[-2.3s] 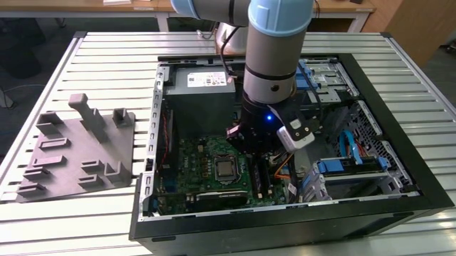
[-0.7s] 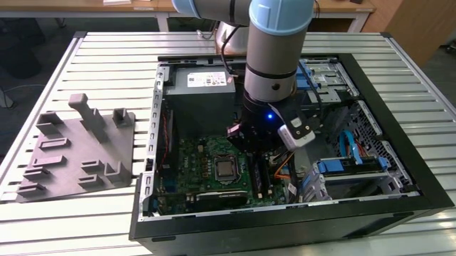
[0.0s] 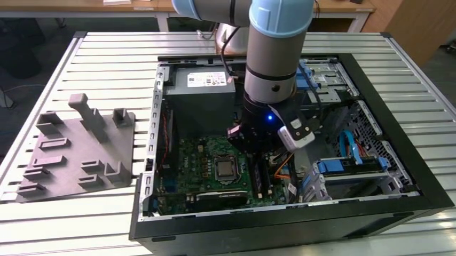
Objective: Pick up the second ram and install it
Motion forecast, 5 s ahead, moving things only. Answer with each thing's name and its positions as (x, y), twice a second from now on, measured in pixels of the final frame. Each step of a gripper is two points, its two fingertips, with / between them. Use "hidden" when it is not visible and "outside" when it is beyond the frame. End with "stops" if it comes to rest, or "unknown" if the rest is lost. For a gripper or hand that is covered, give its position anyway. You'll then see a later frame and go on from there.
gripper: (261, 163)/(259, 163) (260, 164)/(258, 164) (260, 164)/(258, 165) (260, 164)/(258, 165) (261, 164)/(258, 165) (262, 164)/(257, 164) (263, 160)/(258, 160) (264, 156)/(259, 156) (261, 155)/(261, 155) (260, 150)/(260, 150) (258, 144)/(258, 144)

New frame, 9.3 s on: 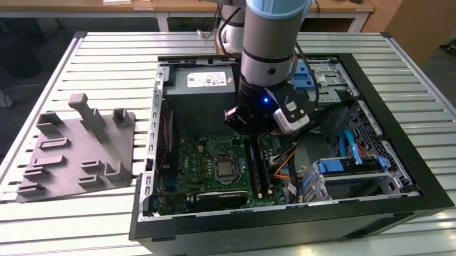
gripper: (256, 145)/(256, 145) (257, 154)/(257, 154) (259, 164)/(258, 164) (260, 175)/(260, 175) (261, 181)/(261, 181) (261, 183)/(261, 183) (261, 183)/(261, 183) (261, 180)/(261, 180) (260, 172)/(260, 172) (260, 166)/(260, 166) (259, 161)/(259, 161)

